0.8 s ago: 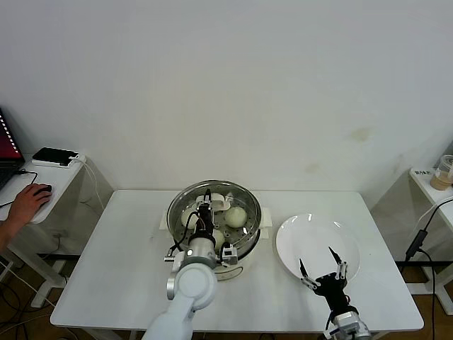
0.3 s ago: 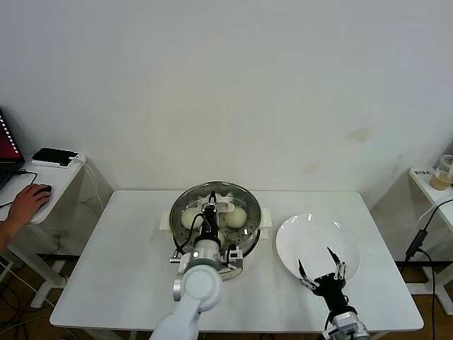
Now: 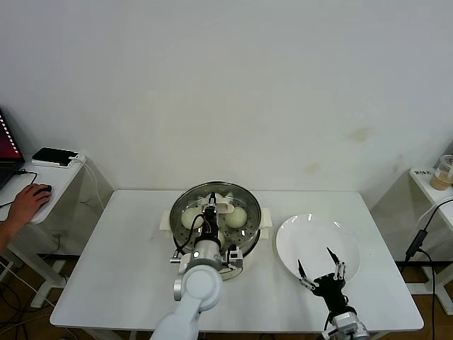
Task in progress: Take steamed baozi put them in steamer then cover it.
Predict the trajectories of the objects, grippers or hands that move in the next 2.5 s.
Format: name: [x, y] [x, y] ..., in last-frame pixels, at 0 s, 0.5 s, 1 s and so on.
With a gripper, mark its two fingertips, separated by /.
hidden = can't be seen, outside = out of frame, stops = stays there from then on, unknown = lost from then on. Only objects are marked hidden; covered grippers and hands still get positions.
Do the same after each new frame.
robot's left gripper: [215, 194]/[216, 196] [216, 192]/[217, 198] [212, 190]/[215, 209] [191, 198]/[206, 218] [130, 228]/[164, 237] [114, 267]/[148, 268]
robot's right gripper: [328, 248]/[300, 258] [327, 248]/[299, 259] [324, 250]/[297, 261] [326, 255]/[298, 265] [329, 260]/[301, 269] [331, 269]/[302, 277]

